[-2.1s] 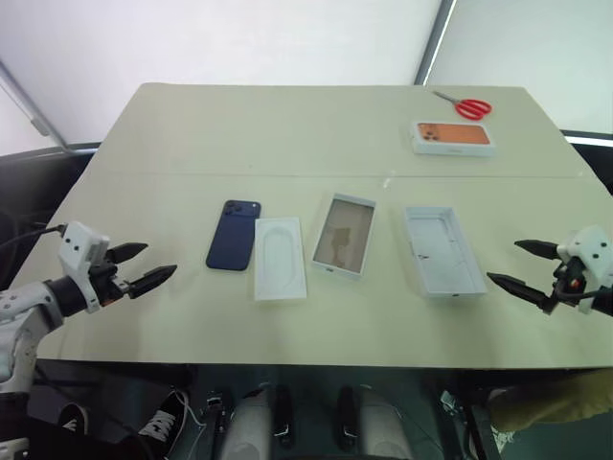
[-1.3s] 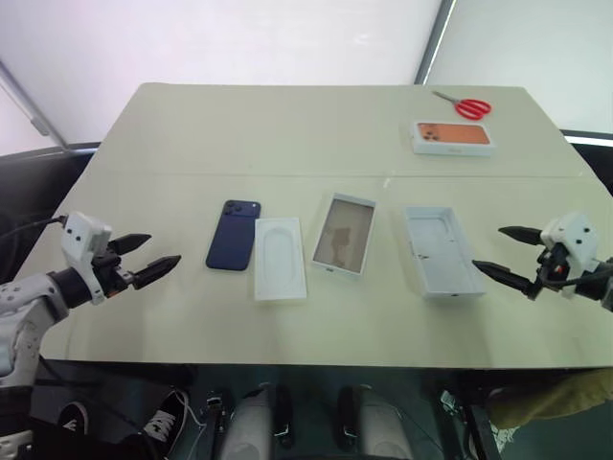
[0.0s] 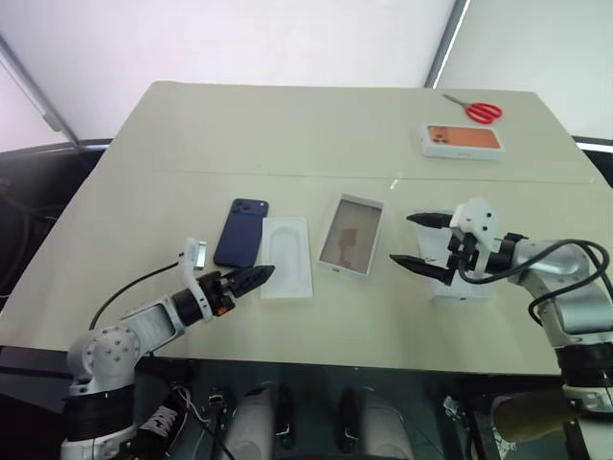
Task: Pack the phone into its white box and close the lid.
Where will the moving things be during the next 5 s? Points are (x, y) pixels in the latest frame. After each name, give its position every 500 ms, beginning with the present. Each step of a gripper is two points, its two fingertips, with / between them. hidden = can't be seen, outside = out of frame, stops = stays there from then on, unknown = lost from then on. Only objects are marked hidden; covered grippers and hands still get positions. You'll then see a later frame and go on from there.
white insert tray: (286, 257) (288, 256) (288, 258) (292, 253) (281, 238) (277, 225) (285, 219) (309, 224) (331, 234) (334, 241) (332, 244)
white box base with brown interior: (351, 237) (351, 237) (351, 237) (351, 237) (350, 236) (346, 239) (335, 246) stops
left gripper: (275, 267)/(268, 275) (289, 256)/(282, 265) (278, 264)/(274, 268) (277, 263)/(273, 266) (265, 248)/(262, 252) (260, 236)/(257, 241) (268, 229)/(265, 233) (291, 233)/(288, 237) (314, 240)/(311, 243) (320, 241)/(317, 245) (324, 233)/(317, 240)
right gripper: (405, 218)/(389, 256) (390, 223)/(375, 264) (387, 223)/(373, 263) (387, 221)/(372, 262) (355, 246)/(346, 271) (334, 265)/(329, 280) (328, 274)/(325, 291) (349, 251)/(345, 287) (388, 235)/(379, 269) (385, 230)/(375, 264) (371, 216)/(359, 250)

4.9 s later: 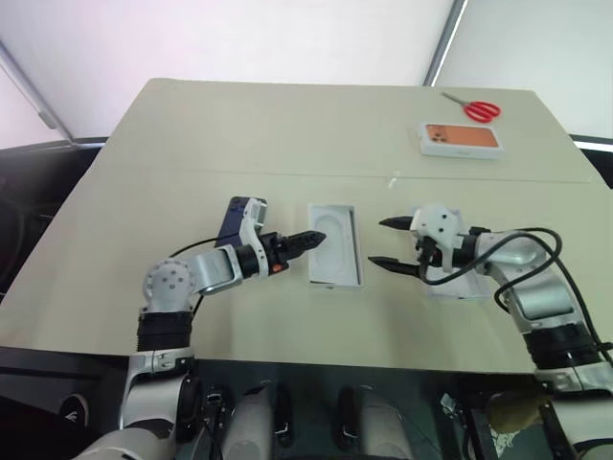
white box base with brown interior: (334, 247) (333, 247) (330, 247) (328, 247) (326, 248) stops
white box lid with blue phone picture: (450, 255) (449, 254) (445, 253) (443, 252) (440, 251) stops
left gripper: (327, 236)/(319, 242) (310, 228)/(304, 235) (289, 228)/(283, 235) (276, 228)/(269, 235) (246, 226)/(240, 234) (217, 228)/(210, 234) (225, 234)/(215, 240) (227, 238)/(216, 243) (234, 239)/(223, 245) (245, 239)/(234, 246) (252, 240)/(240, 247)
right gripper: (378, 222)/(367, 258) (350, 212)/(338, 238) (333, 238)/(329, 247) (325, 246)/(324, 249) (301, 233)/(300, 236) (268, 224)/(266, 227) (257, 237)/(256, 241) (253, 241)/(253, 245) stops

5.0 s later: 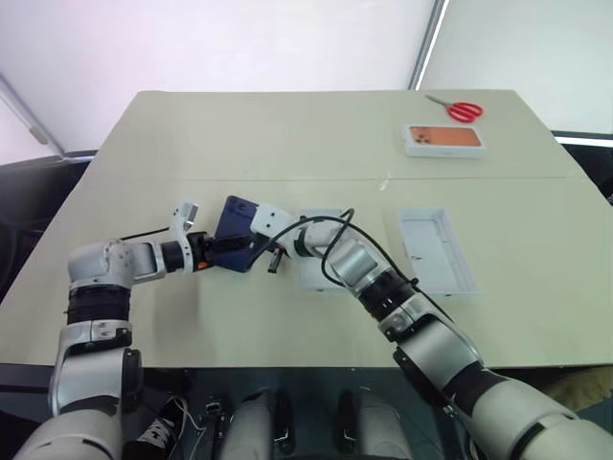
dark blue phone: (238, 234) (237, 232) (231, 229) (231, 224) (238, 230) (245, 232) (251, 226) (256, 220) (274, 221) (292, 227) (298, 234)
white insert tray: (324, 248) (321, 248) (321, 247) (321, 246) (324, 246) (326, 245) (317, 243) (307, 240) stops
white box base with brown interior: (324, 251) (321, 250) (321, 249) (321, 248) (324, 248) (326, 247) (317, 245) (307, 242) stops
left gripper: (252, 240)/(240, 247) (241, 246)/(238, 251) (240, 243)/(237, 248) (242, 236)/(239, 241) (249, 241)/(246, 246) (258, 243)/(255, 248) (263, 238)/(260, 243) (269, 233)/(266, 238) (285, 234)/(283, 239) (303, 241)/(299, 246) (309, 241)/(301, 248)
right gripper: (254, 243)/(253, 247) (253, 243)/(252, 247) (250, 224)/(246, 229) (304, 235)/(298, 275) (318, 275)/(317, 298) (320, 274)/(319, 287) (313, 262)/(310, 284) (304, 248)/(300, 280) (327, 222)/(318, 258) (377, 218)/(365, 254) (374, 219)/(362, 255)

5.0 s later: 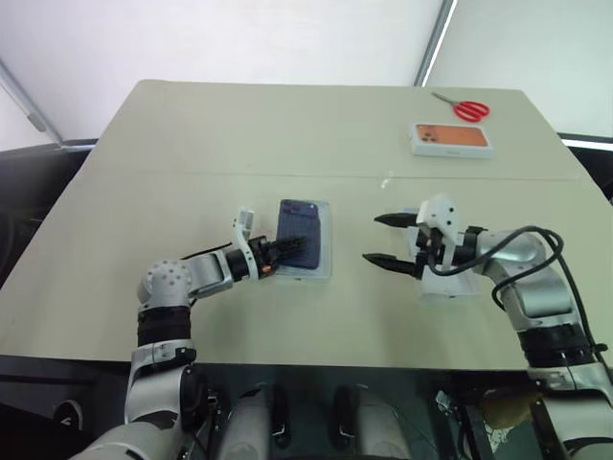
dark blue phone: (298, 234) (300, 233) (306, 235) (305, 238) (304, 239) (305, 239) (327, 243) (375, 250) (388, 250) stops
white box base with brown interior: (306, 241) (302, 240) (304, 241) (304, 241) (304, 241) (305, 241) (327, 245) (375, 252) (388, 252) stops
white box lid with blue phone picture: (442, 253) (438, 253) (440, 253) (440, 253) (440, 253) (441, 253) (449, 255) (463, 257) stops
left gripper: (309, 241)/(301, 248) (321, 231)/(306, 243) (315, 234)/(301, 243) (298, 234)/(286, 241) (267, 220)/(261, 227) (274, 232)/(271, 236) (305, 236)/(302, 240) (351, 240)/(348, 242) (360, 244)/(357, 247) stops
right gripper: (374, 219)/(362, 255) (364, 218)/(352, 253) (358, 216)/(347, 251) (353, 216)/(343, 251) (346, 229)/(342, 242) (339, 234)/(339, 237) (353, 241)/(353, 243) (401, 246)/(401, 249) (411, 242)/(411, 245) stops

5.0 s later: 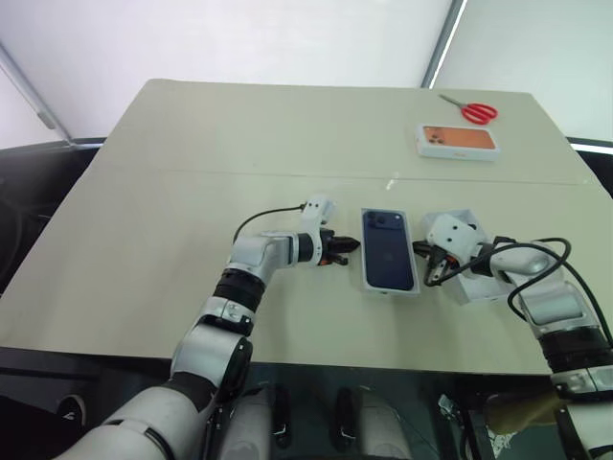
white box lid with blue phone picture: (466, 256) (469, 253) (475, 251) (476, 249) (476, 248) (478, 248) (478, 248) (475, 242) (446, 219) (374, 172) (354, 218)
left gripper: (361, 242)/(358, 245) (350, 235)/(347, 238) (333, 222)/(330, 224) (311, 209)/(309, 213) (294, 212)/(306, 244) (298, 207)/(305, 252) (302, 216)/(308, 260) (303, 216)/(310, 259) (301, 212)/(313, 251) (296, 202)/(313, 233) (300, 204)/(310, 218)
right gripper: (412, 244)/(412, 247) (416, 240)/(416, 243) (424, 221)/(424, 224) (421, 218)/(421, 220) (467, 238)/(441, 260) (466, 254)/(434, 264) (457, 251)/(436, 256) (449, 248)/(440, 250) (422, 224)/(419, 226) (362, 171)/(366, 175) (345, 212)/(349, 216)

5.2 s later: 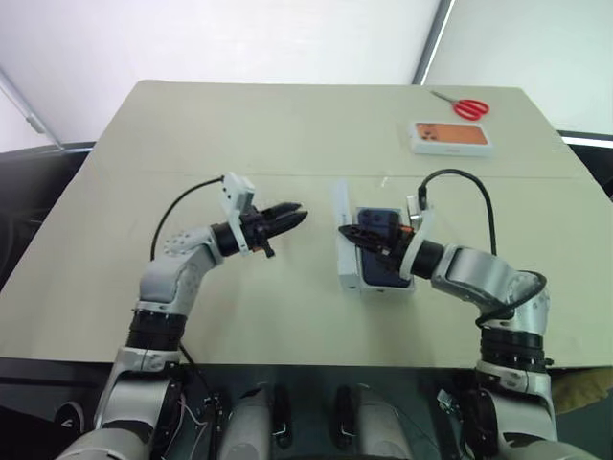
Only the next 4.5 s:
white box lid with blue phone picture: (346, 237) (349, 236) (363, 236) (376, 244) (379, 253) (383, 252) (387, 251) (393, 245) stops
left gripper: (302, 205)/(308, 212) (336, 225)/(337, 228) (352, 225)/(353, 228) (363, 225)/(364, 228) (350, 229)/(351, 231) (351, 236)/(352, 238) (351, 242)/(352, 245) (360, 231)/(361, 234) stops
right gripper: (338, 228)/(343, 233) (362, 219)/(373, 230) (403, 218)/(409, 225) (425, 226)/(425, 229) (416, 228)/(416, 230) (412, 230)/(412, 233) (409, 232)/(409, 235) (417, 232)/(417, 235) (420, 235)/(420, 238) (420, 238)/(420, 241)

